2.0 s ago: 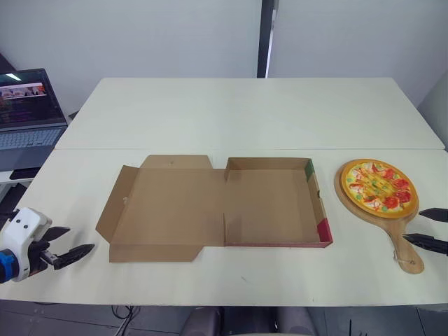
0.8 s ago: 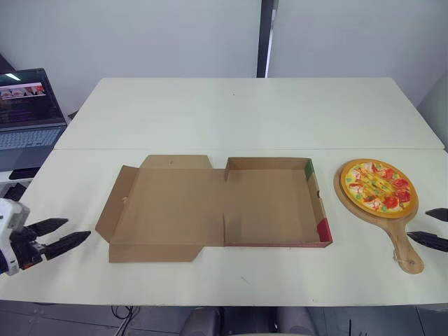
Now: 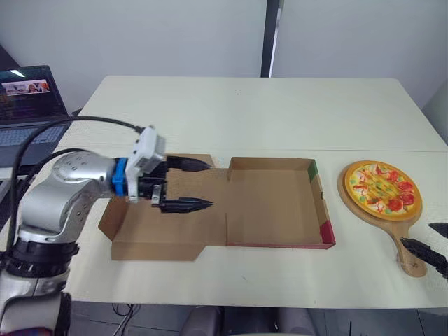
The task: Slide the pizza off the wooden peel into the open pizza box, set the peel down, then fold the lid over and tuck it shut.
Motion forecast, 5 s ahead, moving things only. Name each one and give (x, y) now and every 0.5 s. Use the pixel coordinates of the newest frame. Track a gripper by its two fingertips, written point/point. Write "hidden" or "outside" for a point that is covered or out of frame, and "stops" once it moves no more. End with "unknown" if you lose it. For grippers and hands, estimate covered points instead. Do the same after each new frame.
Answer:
toy pizza: (380, 188) (380, 188) (380, 175) (380, 162) (367, 148) (318, 150) (301, 160) (287, 180) (272, 203) (269, 207) (268, 209)
wooden pizza peel: (381, 204) (381, 204) (383, 190) (384, 177) (373, 161) (326, 160) (310, 165) (312, 164) (316, 161) (334, 145) (364, 146)
left gripper: (211, 167)/(214, 203) (258, 190)/(247, 235) (245, 176)/(241, 218) (232, 162)/(235, 201) (215, 157)/(222, 194) (191, 163)/(200, 201) (187, 175)/(196, 217) (192, 181)/(198, 225) (197, 186)/(202, 231) (200, 184)/(204, 228) (208, 179)/(213, 223)
right gripper: (428, 224)/(400, 239) (406, 231)/(379, 238) (409, 220)/(388, 226) (412, 208)/(396, 213) (408, 191)/(397, 198) (372, 174)/(364, 188) (359, 171)/(352, 187) (360, 168)/(354, 183) (363, 163)/(358, 178) (383, 149)/(377, 165) (410, 164)/(400, 177)

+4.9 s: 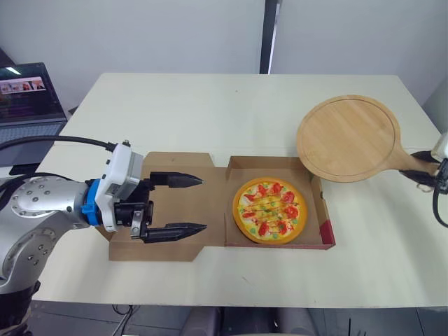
toy pizza: (268, 209) (268, 209) (268, 209) (268, 209) (268, 209) (268, 209) (268, 209) (268, 209) (268, 210) (264, 210) (257, 209)
wooden pizza peel: (358, 142) (390, 163) (397, 194) (393, 194) (389, 194) stops
cardboard pizza box: (212, 207) (212, 207) (212, 207) (212, 207) (212, 207) (212, 207) (212, 207) (212, 207) (209, 204) (205, 199) (202, 188)
left gripper: (203, 181)/(207, 226) (227, 167)/(235, 211) (246, 167)/(253, 212) (198, 175)/(211, 204) (151, 184)/(169, 196) (115, 236)/(122, 226) (120, 264)/(117, 241) (131, 256)/(130, 232) (134, 245)/(133, 241) (130, 236)/(130, 233) (128, 208)/(128, 205)
right gripper: (407, 155)/(398, 170) (420, 197)/(408, 203) (419, 227)/(409, 229) (362, 193)/(355, 209) (306, 160)/(300, 189) (270, 155)/(269, 191) (259, 160)/(261, 197) (258, 160)/(260, 198) (260, 158)/(261, 195) (273, 147)/(272, 176) (308, 148)/(306, 150)

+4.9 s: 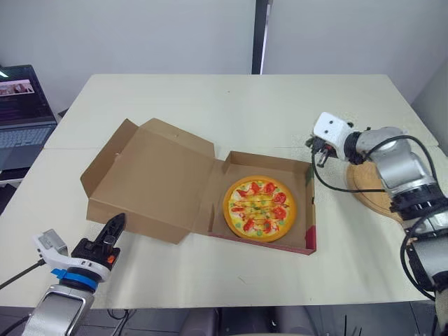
toy pizza: (259, 209) (250, 212) (241, 215) (236, 213) (232, 211) (232, 211) (233, 210) (239, 202) (252, 187) stops
cardboard pizza box: (199, 190) (214, 179) (226, 169) (230, 165) (234, 162) (235, 162) (237, 162) (247, 155) (268, 142) (270, 152) (272, 162)
left gripper: (125, 216)/(125, 213) (142, 175)/(142, 173) (157, 140)/(158, 139) (165, 131)/(167, 130) (171, 124)/(173, 123) (173, 125)/(174, 123) (177, 122)/(178, 121) (192, 111)/(194, 109) (217, 101)/(219, 98) (219, 114)/(220, 111) (220, 127)/(222, 124)
right gripper: (308, 142)/(306, 144) (306, 170)/(304, 173) (304, 194)/(302, 197) (299, 201)/(298, 203) (299, 189)/(296, 196) (293, 150)/(290, 156) (286, 127)/(284, 129) (296, 122)/(295, 123) (315, 115)/(313, 117) (316, 126)/(315, 127) (318, 136)/(316, 138)

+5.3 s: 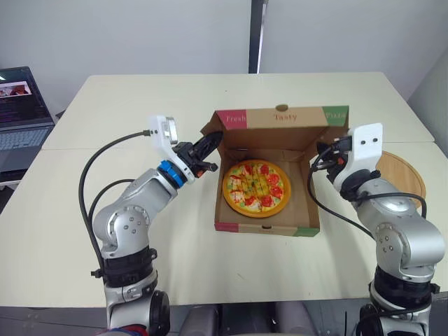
cardboard pizza box: (273, 168) (271, 183) (271, 190) (271, 192) (272, 194) (272, 194) (271, 195) stops
left gripper: (221, 134)/(223, 132) (218, 150)/(218, 147) (220, 157)/(219, 154) (222, 159)/(220, 156) (221, 162)/(223, 162) (218, 167)/(225, 173) (194, 171)/(201, 181) (231, 179)/(234, 183) (245, 191)/(247, 193) stops
right gripper: (318, 143)/(317, 144) (316, 164)/(314, 166) (318, 176)/(307, 178) (349, 184)/(323, 189) (350, 178)/(327, 183) (316, 164)/(311, 167) (309, 163)/(307, 165) (303, 172)/(302, 174) (311, 185)/(309, 188) (326, 204)/(325, 207) (324, 209)/(323, 213)

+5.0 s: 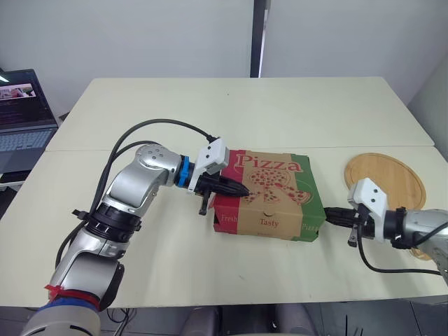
left gripper: (249, 192)/(250, 194) (249, 191)/(250, 193) (250, 194)/(252, 196) (251, 199)/(252, 201) (244, 201)/(245, 203) (230, 200)/(231, 202) (217, 200)/(218, 202) (213, 194)/(214, 196) (215, 194)/(217, 196) (229, 205)/(229, 207) (226, 199)/(227, 201)
right gripper: (324, 209)/(323, 213) (323, 191)/(316, 223) (305, 193)/(296, 227) (306, 192)/(295, 226) (301, 193)/(291, 222) (283, 194)/(276, 210) (264, 194)/(262, 198) (259, 196)/(258, 198) (260, 200)/(259, 203) (264, 205)/(262, 207) (266, 205)/(264, 207)

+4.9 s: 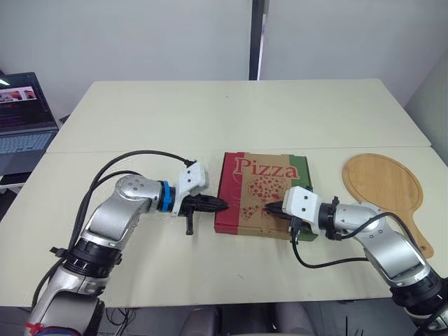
left gripper: (227, 204)/(229, 207) (219, 176)/(221, 178) (227, 178)/(229, 180) (228, 180)/(229, 182) (228, 182)/(230, 183) (230, 185)/(232, 187) (233, 190)/(235, 192) (233, 189)/(234, 191) (227, 186)/(228, 187) (231, 202)/(232, 204) (233, 209)/(234, 211)
right gripper: (265, 206)/(264, 208) (268, 203)/(267, 205) (268, 203)/(267, 205) (268, 204)/(267, 206) (269, 205)/(267, 207) (268, 200)/(266, 202) (270, 190)/(268, 192) (277, 182)/(276, 185) (278, 181)/(277, 183) (281, 182)/(279, 184) (281, 183)/(280, 186)

